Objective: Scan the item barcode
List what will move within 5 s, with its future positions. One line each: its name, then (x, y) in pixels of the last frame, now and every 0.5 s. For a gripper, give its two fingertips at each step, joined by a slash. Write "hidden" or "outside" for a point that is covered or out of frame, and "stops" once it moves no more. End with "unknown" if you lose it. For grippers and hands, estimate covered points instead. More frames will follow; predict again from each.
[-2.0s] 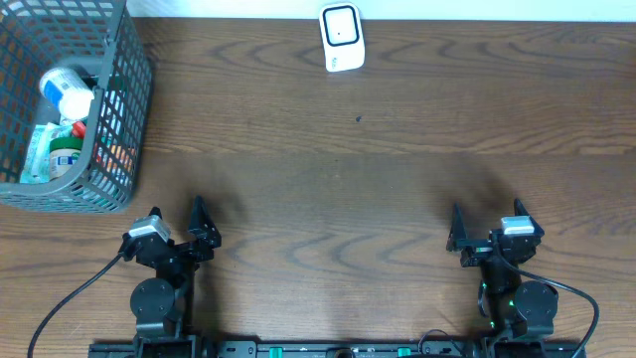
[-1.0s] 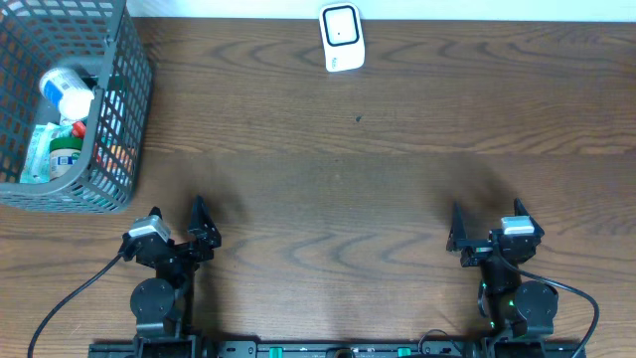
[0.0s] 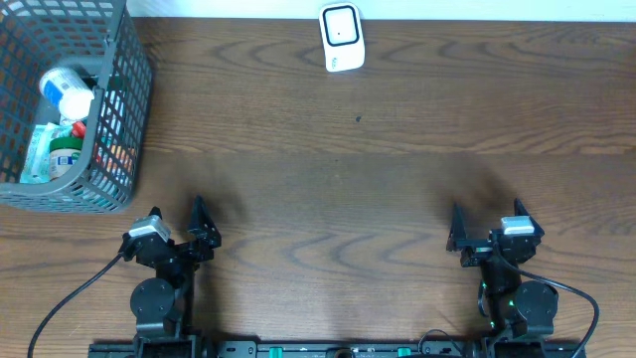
robot's left gripper: (158, 210)/(196, 198) (158, 210)/(197, 198) (158, 210)/(197, 198) (158, 210)/(197, 198) (158, 210)/(197, 198) (158, 210)/(197, 198) (158, 210)/(197, 198) (160, 210)/(199, 199) (135, 214)/(182, 203) (51, 77)/(122, 60) (28, 9)/outside

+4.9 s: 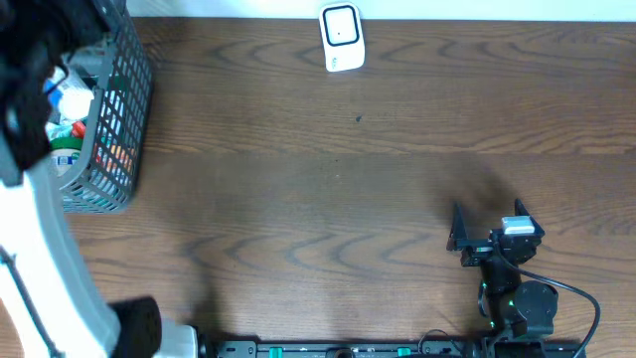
white tub with blue label: (67, 92) (67, 92) (67, 92) (67, 92) (67, 92) (67, 92) (67, 92) (67, 92) (68, 95) (70, 102) (72, 105)
robot's left gripper: (30, 2)/outside outside/(18, 2) outside/(8, 34) outside/(19, 41) (2, 73)/(18, 56) outside/(18, 38) (20, 93)/(48, 61) (32, 96)/(54, 64) (47, 109)/(68, 80) (53, 115)/(74, 86) (61, 123)/(81, 94)

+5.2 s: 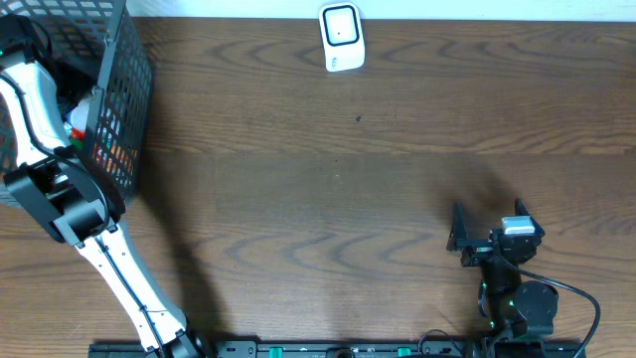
white tub with blue label: (72, 105) (63, 71) (58, 35) (256, 111) (325, 186) (324, 204) (322, 201) (317, 199) (317, 199) (310, 202) (322, 191)
robot's left gripper: (60, 120)/(79, 91) outside/(4, 19) (27, 37)/outside (242, 111)/(286, 102) (310, 177)/(347, 179) (308, 195)/(342, 198) (306, 193)/(342, 195) (296, 188)/(337, 189) (290, 184)/(332, 186) (285, 196)/(324, 199) (304, 183)/(342, 181)

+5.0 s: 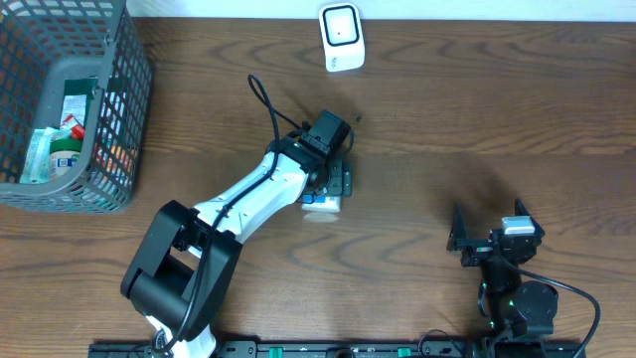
robot's left gripper: (302, 184)/(340, 183) (308, 178)/(349, 176) (302, 177)/(344, 177) (294, 168)/(337, 170) (286, 175)/(330, 176) (282, 182)/(326, 182) (282, 183)/(326, 182) (282, 181)/(326, 180) (275, 160)/(321, 155) (231, 107)/(286, 99) outside/(17, 32)

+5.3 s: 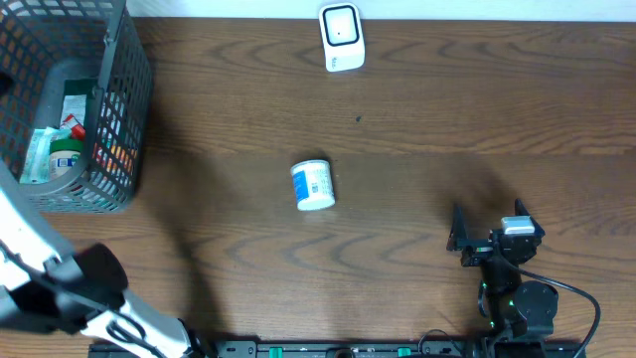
jar with green lid: (66, 158) (66, 158) (66, 161) (66, 161) (68, 163) (69, 164) (62, 158) (29, 125) (12, 86) (155, 113) (300, 137)
robot's left gripper: outside (20, 169)/(67, 142) (44, 185)/(88, 161) (55, 186)/(88, 168) outside/(4, 104) outside/(17, 105) (45, 180)/(81, 154) (45, 169)/(72, 150) outside/(5, 53) (140, 110)/(182, 96) (287, 131)/(321, 129)

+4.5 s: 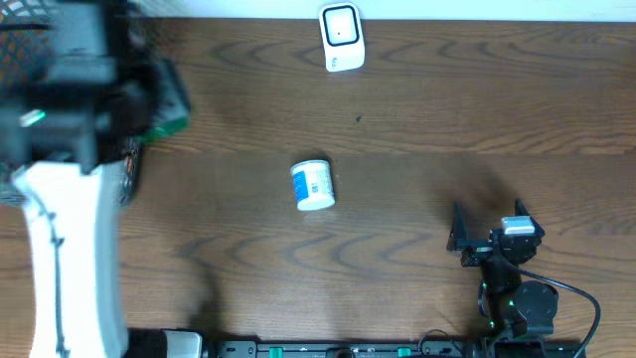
jar with green lid: (155, 113) (300, 137) (360, 173) (380, 186) (378, 185) stops
robot's left gripper: (140, 110)/(182, 96) (287, 131)/(321, 129) (372, 170)/(404, 175) (355, 175)/(396, 180) (359, 156)/(405, 162) (385, 156)/(394, 157) (389, 168)/(397, 170) (387, 159)/(396, 162) (380, 154)/(389, 157) (379, 166)/(388, 169) (363, 170)/(373, 174)

